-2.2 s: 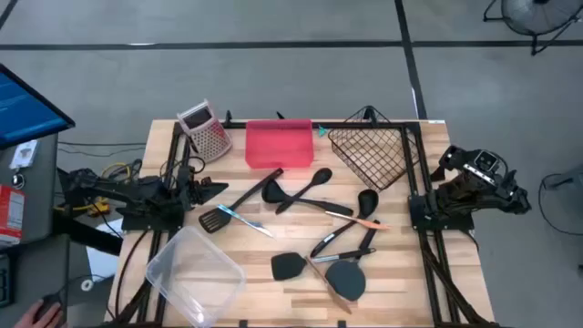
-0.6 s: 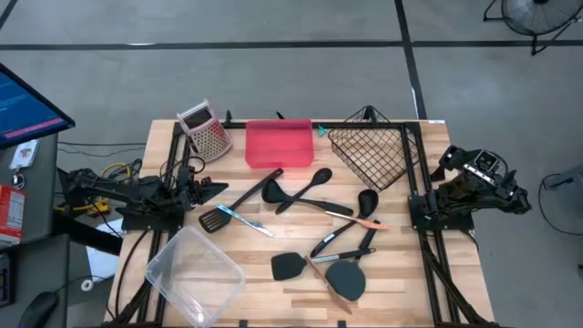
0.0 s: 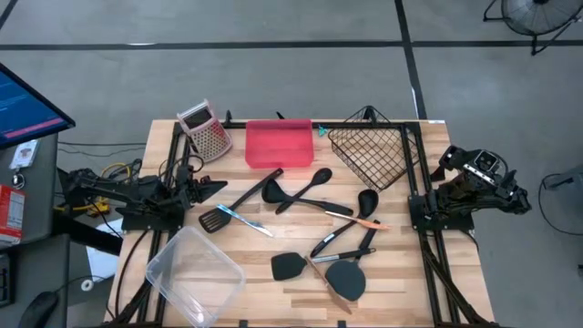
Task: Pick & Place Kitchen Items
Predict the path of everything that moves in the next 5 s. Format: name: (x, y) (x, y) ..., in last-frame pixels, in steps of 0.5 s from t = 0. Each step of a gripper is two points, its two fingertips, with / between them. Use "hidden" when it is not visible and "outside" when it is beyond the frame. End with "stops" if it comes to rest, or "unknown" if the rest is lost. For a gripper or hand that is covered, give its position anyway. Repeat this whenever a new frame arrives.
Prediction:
wide round black turner: (351, 269) (351, 269) (351, 269) (351, 269) (351, 269) (351, 269) (351, 269) (351, 269) (352, 269) (362, 272) (373, 275)
shiny copper table knife: (358, 220) (358, 220) (358, 220) (358, 220) (358, 220) (358, 220) (358, 220) (358, 220) (357, 220) (351, 219) (345, 218)
copper table knife: (329, 286) (329, 286) (329, 286) (329, 286) (329, 286) (329, 286) (329, 286) (329, 286) (330, 288) (336, 297) (338, 306)
robot's right gripper: (514, 170)/(478, 151) (514, 169)/(478, 149) (386, 182)/(371, 177) (387, 192)/(370, 189) (398, 188)/(376, 183) (395, 174)/(385, 159) (389, 205)/(409, 195) (368, 209)/(390, 202) (364, 207)/(381, 202) (368, 206)/(369, 206) (359, 190)/(360, 189)

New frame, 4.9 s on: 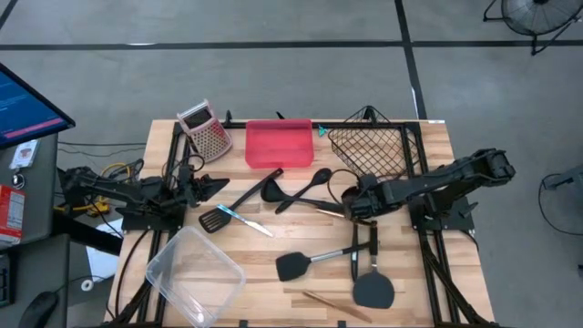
black serving spoon: (353, 224) (357, 200) (361, 177) (364, 153) (380, 145) (377, 146) (371, 149) (366, 151) stops
shiny copper table knife: (347, 218) (336, 220) (324, 222) (312, 224) stops
robot's left gripper: (230, 181)/(228, 183) (229, 181)/(227, 183) (229, 180)/(227, 183) (229, 180)/(227, 183) (229, 180)/(227, 183) (229, 180)/(227, 182) (229, 180)/(227, 182) (229, 180)/(227, 182) (221, 173)/(217, 175) (250, 179)/(250, 185) (258, 203)/(260, 215)
robot's right gripper: (362, 195)/(362, 195) (352, 167)/(352, 167) (351, 139)/(351, 138) (365, 110)/(365, 110) (385, 110)/(385, 110) (374, 118)/(374, 118) (370, 124)/(371, 123) (369, 124)/(372, 121) (367, 112)/(377, 104) (374, 130)/(382, 121) (385, 153)/(393, 144)

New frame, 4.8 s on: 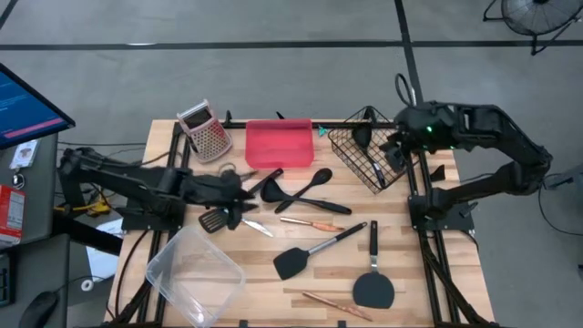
silver-blue table knife: (246, 220) (246, 220) (246, 220) (247, 220) (248, 218) (250, 217) (255, 209) (264, 173) (271, 148) (278, 138) (277, 140)
robot's left gripper: (256, 199)/(258, 207) (253, 204)/(254, 218) (247, 210)/(245, 224) (242, 211)/(240, 224) (240, 215)/(239, 224) (240, 219)/(240, 219) (250, 213)/(250, 213) (259, 175)/(259, 175) (274, 139)/(274, 139) (275, 140)/(275, 140) (275, 144)/(275, 145)
robot's right gripper: (380, 148)/(387, 139) (386, 160)/(394, 151) (385, 170)/(392, 160) (382, 172)/(389, 162) stops

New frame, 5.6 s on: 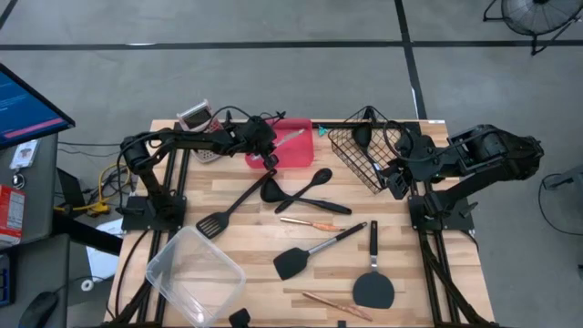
black slotted spatula: (231, 208) (231, 208) (231, 208) (231, 208) (231, 207) (230, 205) (232, 201) (235, 191) (225, 168) (184, 164) (168, 175)
robot's left gripper: (275, 144)/(276, 146) (272, 131)/(279, 140) (243, 164)/(250, 174) (238, 185)/(245, 195) (238, 193)/(244, 204) (239, 196)/(242, 201) (242, 197)/(243, 199) (245, 187)/(246, 189) (239, 159)/(239, 161) (180, 168)/(175, 172) (174, 179)/(169, 183)

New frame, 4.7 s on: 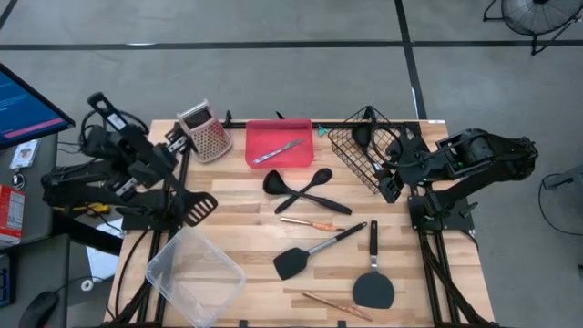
black slotted spatula: (160, 169) (173, 179) (213, 208) (215, 225) (216, 243) (207, 251) (206, 252) (210, 265) (207, 287) stops
robot's left gripper: (170, 172)/(165, 175) (182, 183)/(177, 186) (218, 219)/(215, 221) (228, 240)/(226, 243) (224, 244)/(223, 247) (217, 248)/(216, 251) (216, 251)/(215, 254) (216, 248)/(214, 256) (220, 241)/(216, 253) (229, 203)/(225, 216) (230, 197)/(227, 209)
robot's right gripper: (374, 174)/(382, 165) (374, 174)/(382, 165) (373, 175)/(380, 165) (372, 174)/(380, 165) (371, 171)/(379, 162) (371, 165)/(380, 157) (371, 161)/(380, 154) (371, 158)/(381, 151) (371, 158)/(380, 151) (352, 194)/(357, 182) (330, 216)/(328, 204)

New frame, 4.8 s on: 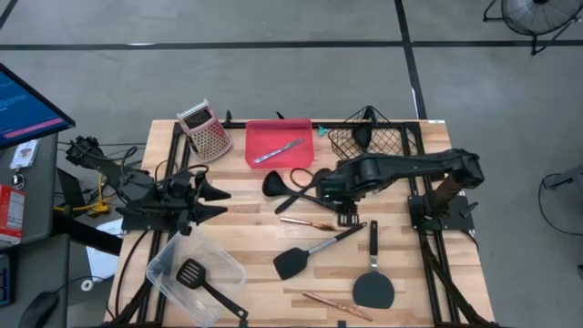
black spatula with steel neck: (312, 252) (312, 252) (312, 252) (312, 252) (310, 245) (303, 221) (301, 184) (314, 141) (327, 134) (329, 137) (322, 149)
robot's left gripper: (230, 197)/(227, 208) (230, 197)/(227, 209) (230, 196)/(227, 208) (230, 196)/(227, 208) (230, 195)/(227, 207) (230, 195)/(227, 207) (230, 193)/(228, 205) (231, 181)/(230, 192) (253, 163)/(247, 175) (279, 153)/(270, 167) (304, 150)/(294, 166)
robot's right gripper: (340, 206)/(340, 194) (339, 225)/(337, 216) (337, 241)/(333, 230) (344, 240)/(339, 227) (342, 233)/(341, 230) (333, 224)/(333, 219) (330, 196)/(330, 192) (331, 172)/(331, 167) (335, 172)/(334, 167) (335, 174)/(334, 169) (335, 186)/(333, 181)

